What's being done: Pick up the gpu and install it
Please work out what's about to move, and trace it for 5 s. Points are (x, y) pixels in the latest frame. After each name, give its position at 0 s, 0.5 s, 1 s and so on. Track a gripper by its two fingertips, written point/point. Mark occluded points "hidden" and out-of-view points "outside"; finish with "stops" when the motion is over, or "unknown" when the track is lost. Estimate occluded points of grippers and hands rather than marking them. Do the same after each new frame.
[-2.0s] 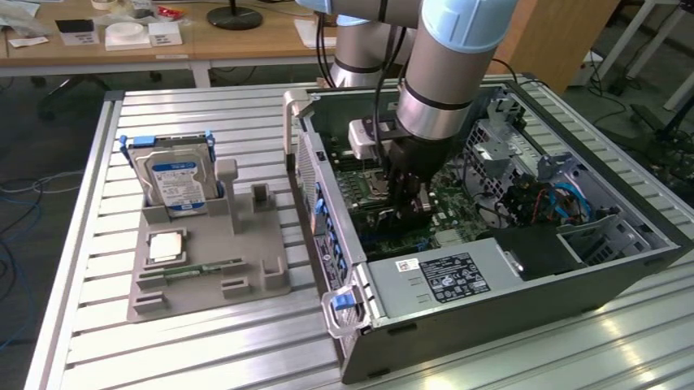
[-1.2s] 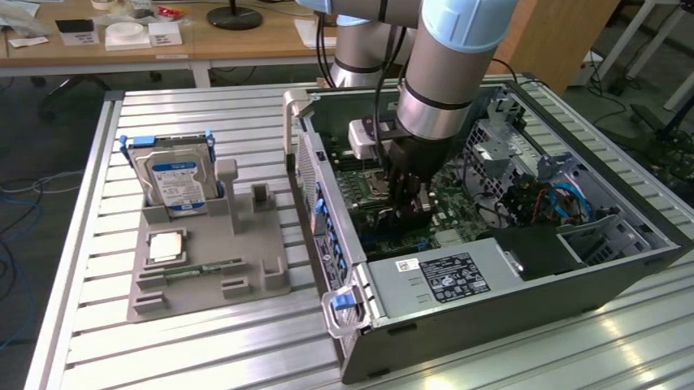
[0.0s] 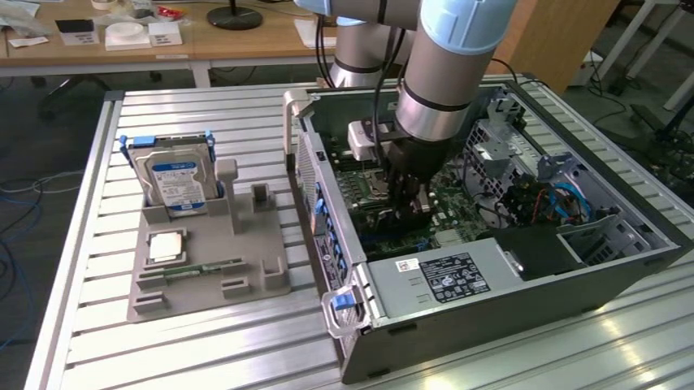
gripper: (391, 213)/(394, 222) (389, 214)/(393, 223) (389, 214)/(392, 223) (389, 214)/(392, 223) (387, 209)/(395, 228) (388, 205)/(396, 227) (390, 195)/(399, 217) (393, 184)/(403, 207) (396, 175)/(405, 198) stops

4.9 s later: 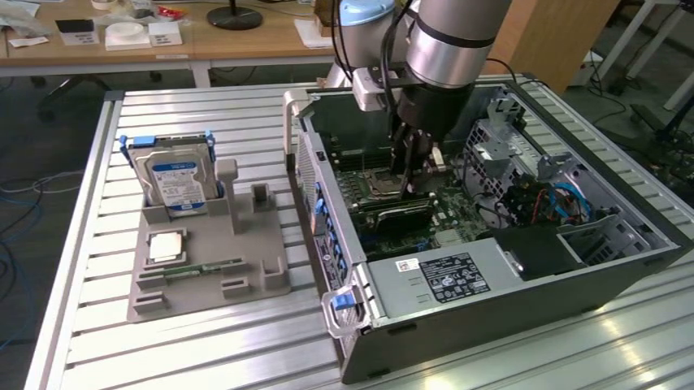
gripper: (396, 175)/(405, 198) (396, 175)/(405, 198) (397, 178)/(404, 195) (399, 184)/(402, 191) (400, 187)/(400, 187) (402, 187)/(402, 187) (400, 187)/(400, 188) (398, 190)/(398, 190) (397, 192)/(397, 193) stops

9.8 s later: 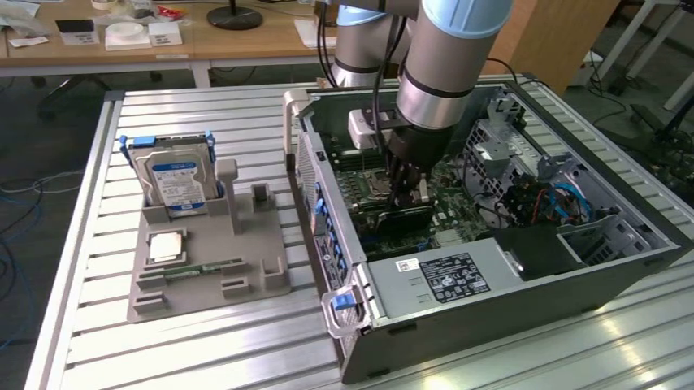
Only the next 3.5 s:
gripper: (393, 209)/(393, 209) (393, 209)/(393, 209) (394, 206)/(394, 206) (396, 199)/(396, 200) (398, 191)/(399, 191) (400, 185)/(401, 185) stops

